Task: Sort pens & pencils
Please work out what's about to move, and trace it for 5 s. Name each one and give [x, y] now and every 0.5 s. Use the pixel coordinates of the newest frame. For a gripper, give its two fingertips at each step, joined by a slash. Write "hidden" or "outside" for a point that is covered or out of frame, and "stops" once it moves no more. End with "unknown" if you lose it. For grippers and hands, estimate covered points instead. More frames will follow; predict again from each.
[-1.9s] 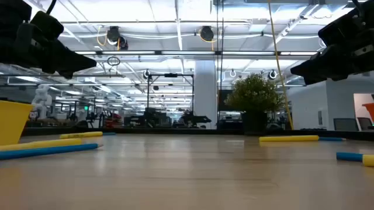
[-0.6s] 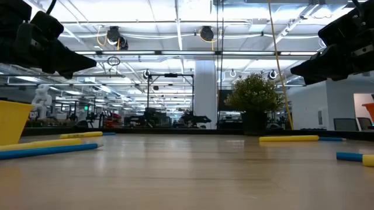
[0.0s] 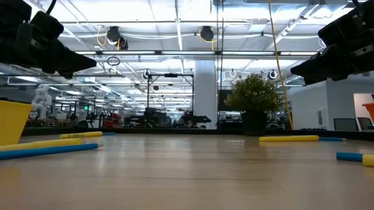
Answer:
yellow pen: [81, 135] [81, 135] [81, 135] [81, 135] [81, 135] [81, 135] [81, 135] [81, 135] [76, 135] [78, 131] [86, 126]
robot's left gripper: [96, 64]/[95, 63] [96, 64]/[95, 63] [96, 64]/[95, 63] [96, 64]/[95, 63] [102, 46]/[102, 44] [104, 88]/[109, 84] [94, 124]/[102, 126] [100, 133]/[109, 134] [93, 135]/[101, 137] [87, 140]/[92, 142] [91, 140]/[92, 141]

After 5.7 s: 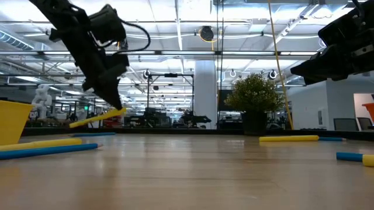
yellow pen: [98, 118] [109, 132] [112, 135] [112, 135] [112, 135] [112, 103] [120, 49] [114, 32] [111, 31] [109, 31] [107, 33]
robot's left gripper: [121, 107]/[121, 107] [127, 95]/[127, 95] [124, 114]/[127, 114] [126, 134]/[132, 136] [127, 139]/[128, 139] [136, 104]/[137, 104] [136, 32]/[137, 31] [124, 14]/[124, 12] [124, 19]/[124, 17] stops
robot's right gripper: [296, 79]/[296, 79] [296, 79]/[296, 79] [296, 79]/[296, 79] [296, 79]/[296, 79] [296, 79]/[296, 79] [296, 79]/[296, 79] [296, 79]/[296, 79] [296, 79]/[296, 79] [289, 40]/[289, 40] [271, 24]/[271, 24] [236, 14]/[236, 14]

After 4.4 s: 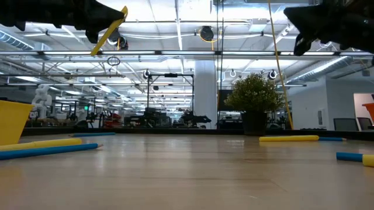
yellow pen: [109, 31] [107, 32] [109, 37] [92, 42] [39, 54] [15, 73] [1, 92] hidden hidden hidden hidden
robot's left gripper: [124, 19]/[124, 17] [123, 19]/[122, 17] [126, 25]/[125, 23] [123, 34]/[122, 33] [61, 58]/[59, 56] outside outside outside [55, 43]/[53, 32] [118, 23]/[116, 17] [134, 22]/[128, 14]
robot's right gripper: [281, 18]/[281, 18] [237, 18]/[237, 18] [235, 22]/[235, 24] [235, 23]/[233, 30] [236, 23]/[233, 31] [235, 25]/[233, 32] stops

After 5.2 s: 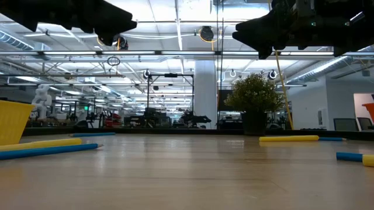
yellow pen: [289, 138] [289, 138] [289, 138] [289, 138] [290, 138] [282, 127] [255, 138] stops
robot's left gripper: [135, 24]/[131, 17] [136, 28]/[133, 21] [135, 30]/[132, 24] [135, 30]/[132, 24] [135, 31]/[132, 25] stops
robot's right gripper: [236, 28]/[233, 35] [261, 93]/[263, 94] [307, 123]/[304, 120] [312, 139]/[308, 135] [313, 139]/[312, 138] [297, 123]/[296, 123] [253, 96]/[253, 96] [262, 117]/[262, 116] [271, 133]/[266, 129] [261, 127]/[259, 125] [254, 122]/[260, 123]

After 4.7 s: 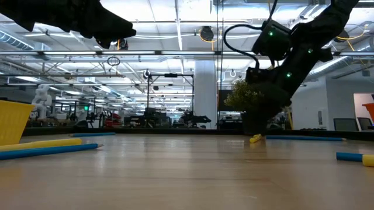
yellow pen: [255, 138] [255, 138] [256, 138] [260, 139] [267, 139] [268, 139] [268, 139] [269, 139] [271, 139] [275, 139] [279, 139]
robot's right gripper: [254, 123]/[257, 123] [256, 123]/[263, 124] [257, 131]/[264, 133] [254, 131]/[259, 131] [250, 128]/[250, 126] [249, 116]/[255, 119] [254, 128]/[261, 130] [254, 133]/[261, 135] [268, 144]/[273, 145] [273, 148]/[274, 148] [260, 136]/[261, 136]

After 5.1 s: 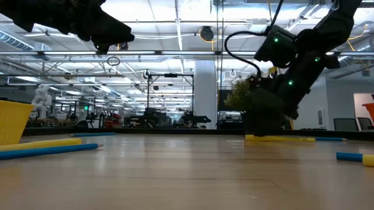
yellow pen: [280, 139] [246, 96] [212, 53] [196, 54] [183, 54] [183, 50] [183, 49] [182, 50] [169, 43] [148, 31] [116, 16]
robot's left gripper: [133, 38]/[130, 31] [135, 41]/[132, 35] [155, 52]/[152, 47] [164, 57]/[162, 53] [188, 64]/[187, 59] [192, 56]/[192, 50] [191, 62]/[191, 61] [190, 63]/[190, 63] [185, 59]/[185, 58] [155, 46]/[155, 45] [122, 34]/[122, 33]
robot's right gripper: [256, 131]/[257, 131] [214, 78]/[215, 79] [202, 36]/[203, 37] [199, 28]/[199, 29] [177, 36]/[177, 37] [177, 30]/[178, 31] [177, 31]/[177, 32] [176, 30]/[178, 38] [182, 35]/[183, 45] [204, 32]/[204, 41] [209, 37]/[208, 45]

